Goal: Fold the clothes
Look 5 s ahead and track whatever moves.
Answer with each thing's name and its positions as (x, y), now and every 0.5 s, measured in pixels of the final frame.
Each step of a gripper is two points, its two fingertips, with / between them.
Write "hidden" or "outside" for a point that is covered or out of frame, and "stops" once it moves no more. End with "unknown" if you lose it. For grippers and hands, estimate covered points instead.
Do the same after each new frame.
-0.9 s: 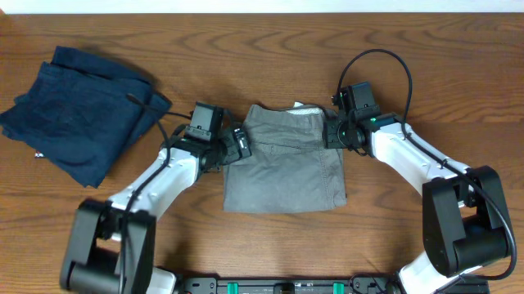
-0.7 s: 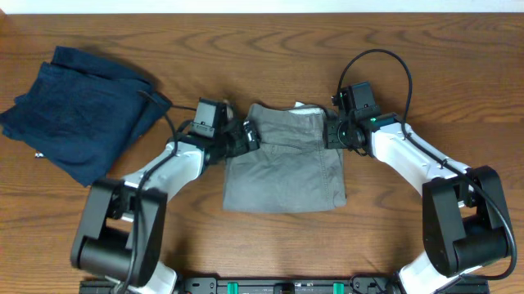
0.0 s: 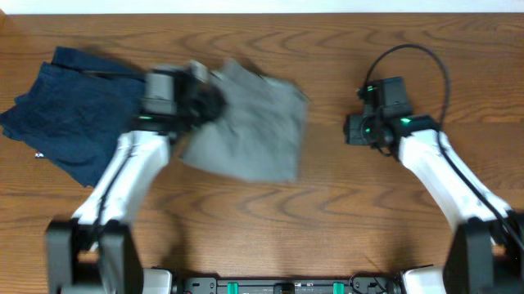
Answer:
folded grey shorts: (248, 124) (92, 86) (75, 82) (57, 74) (55, 71) (75, 80) (89, 100) stops
robot's left gripper: (211, 94)/(212, 93) (46, 81)/(47, 80) (20, 82)/(21, 81) (1, 68)/(1, 67) outside (45, 81)/(45, 81) (35, 134)/(41, 111) outside/(9, 75) (161, 120)/(193, 104) (172, 191)/(211, 181) (152, 183)/(195, 179)
robot's right gripper: (347, 128)/(367, 128) (354, 127)/(374, 127) (354, 128)/(375, 128) (354, 130)/(375, 130) (354, 130)/(375, 130) (354, 131)/(375, 132) (354, 134)/(375, 134) (350, 132)/(379, 132) (347, 129)/(384, 134) (350, 164)/(388, 173) (367, 166)/(407, 174)

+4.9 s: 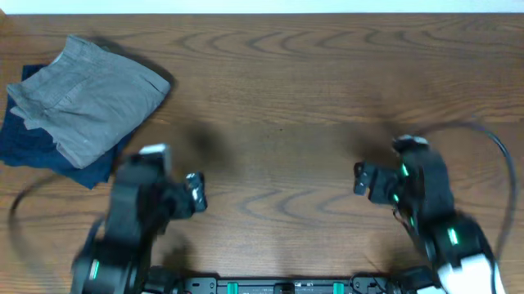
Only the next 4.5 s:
robot's left gripper: (161, 180)/(203, 175) (136, 192)/(181, 189) (136, 194)/(181, 191) (139, 208)/(183, 204) (140, 215)/(184, 210) (140, 215)/(184, 210) (136, 219)/(181, 213) (136, 190)/(175, 179) (136, 171)/(174, 162) (136, 171)/(174, 162)
robot's right gripper: (357, 165)/(397, 172) (385, 174)/(426, 183) (383, 195)/(426, 205) (386, 171)/(432, 171) (372, 167)/(416, 161) stops

